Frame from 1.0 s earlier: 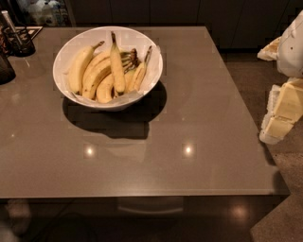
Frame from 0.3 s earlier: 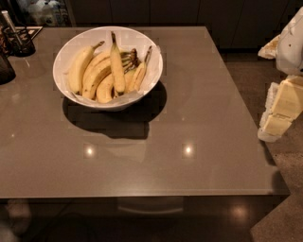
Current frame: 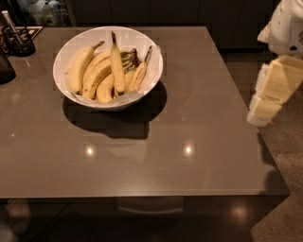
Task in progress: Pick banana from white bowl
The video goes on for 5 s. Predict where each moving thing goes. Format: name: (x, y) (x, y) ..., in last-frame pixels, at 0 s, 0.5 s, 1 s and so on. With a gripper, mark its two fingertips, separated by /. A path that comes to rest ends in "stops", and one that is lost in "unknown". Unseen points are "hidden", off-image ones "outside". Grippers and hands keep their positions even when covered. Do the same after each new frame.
robot gripper: (256, 122)/(259, 39) (239, 106)/(252, 27) (203, 95)/(224, 20) (167, 90)/(192, 18) (146, 89)/(174, 21) (125, 89)/(156, 24) (111, 86)/(147, 28) (101, 82)/(143, 33) (90, 78)/(139, 37) (98, 77)/(134, 53) (107, 79)/(129, 67)

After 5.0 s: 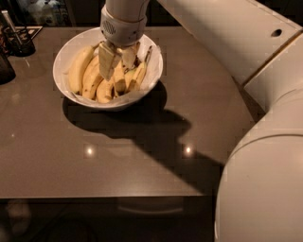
yellow banana: (117, 66) (117, 66) (117, 66) (118, 66) (118, 66) (115, 67) (111, 67) (107, 64) (103, 62) (105, 63) (108, 66)
robot gripper: (107, 79)/(129, 67) (107, 82)/(130, 69) (109, 84)/(134, 70) (110, 85)/(135, 72) (110, 85)/(129, 77) (110, 84)/(126, 75) (110, 82)/(123, 74) (110, 73)/(119, 66) (106, 71)/(116, 64) (108, 73)/(118, 65) (112, 77)/(121, 69)

